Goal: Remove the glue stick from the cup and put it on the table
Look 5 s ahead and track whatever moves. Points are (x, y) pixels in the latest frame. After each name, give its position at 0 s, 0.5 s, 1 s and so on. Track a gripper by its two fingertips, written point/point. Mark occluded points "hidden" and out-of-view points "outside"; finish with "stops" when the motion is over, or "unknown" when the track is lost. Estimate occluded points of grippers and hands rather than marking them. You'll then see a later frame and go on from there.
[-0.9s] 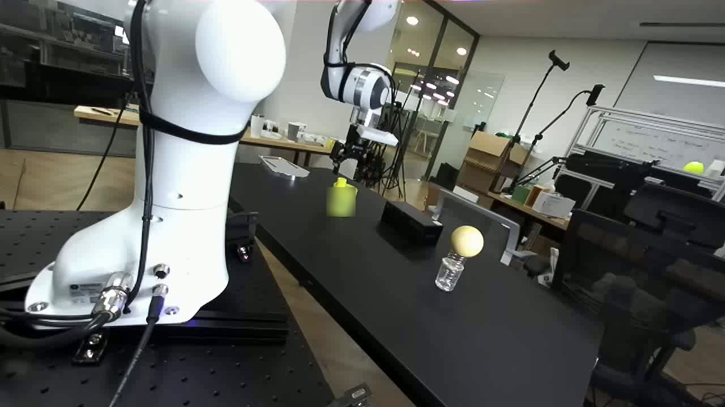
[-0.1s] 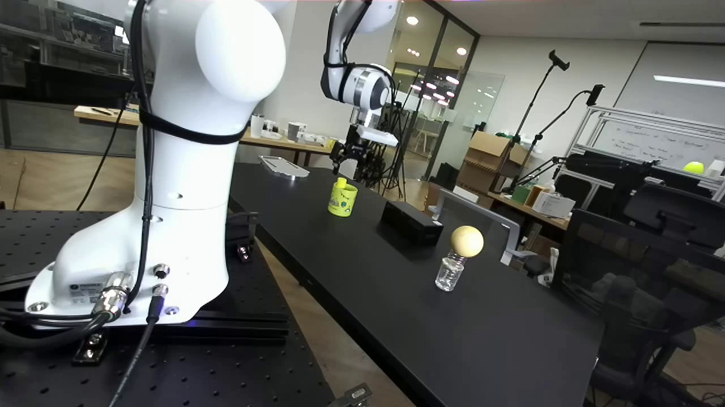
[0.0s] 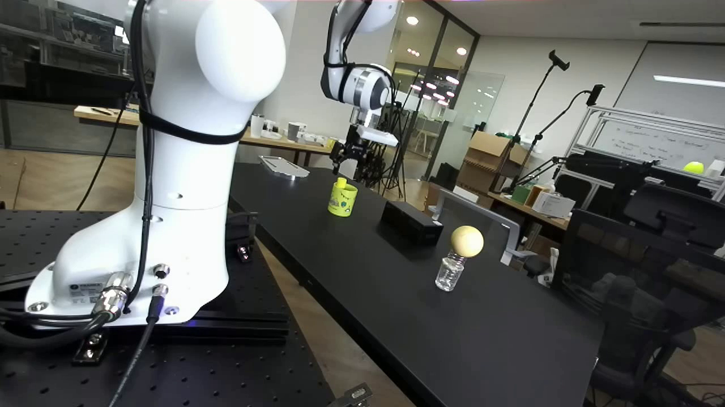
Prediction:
yellow and green glue stick: (340, 196) (340, 196) (340, 196) (340, 196) (340, 196) (340, 196) (340, 196) (340, 196) (340, 196) (345, 184) (354, 175)
gripper: (357, 177)/(336, 174) (357, 178)/(336, 175) (361, 179)/(338, 175) (352, 183)/(330, 178) (350, 184)/(334, 182) (345, 184)/(340, 183) (344, 185)/(330, 182) (349, 183)/(328, 177) (346, 184)/(336, 182) (353, 176)/(345, 174) (361, 159)/(353, 157)

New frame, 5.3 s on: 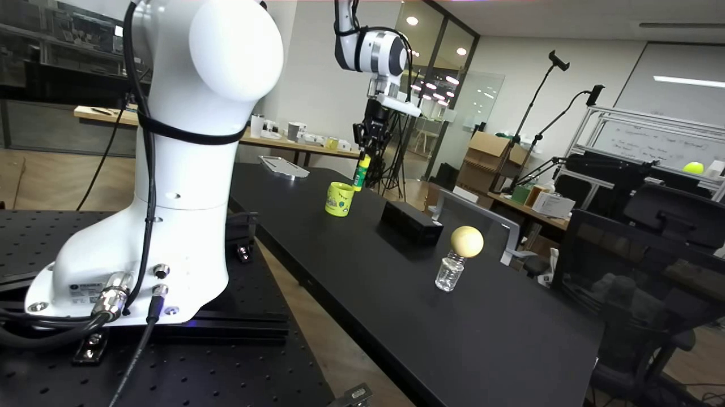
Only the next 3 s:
yellow and green glue stick: (361, 173) (380, 184) (397, 197) (397, 229) (395, 256) (394, 265) (393, 268)
gripper: (371, 161)/(362, 159) (396, 167)/(386, 165) (410, 180)/(398, 177) (414, 211)/(400, 208) (409, 239)/(394, 235) (406, 252)/(392, 249) (410, 252)/(392, 248)

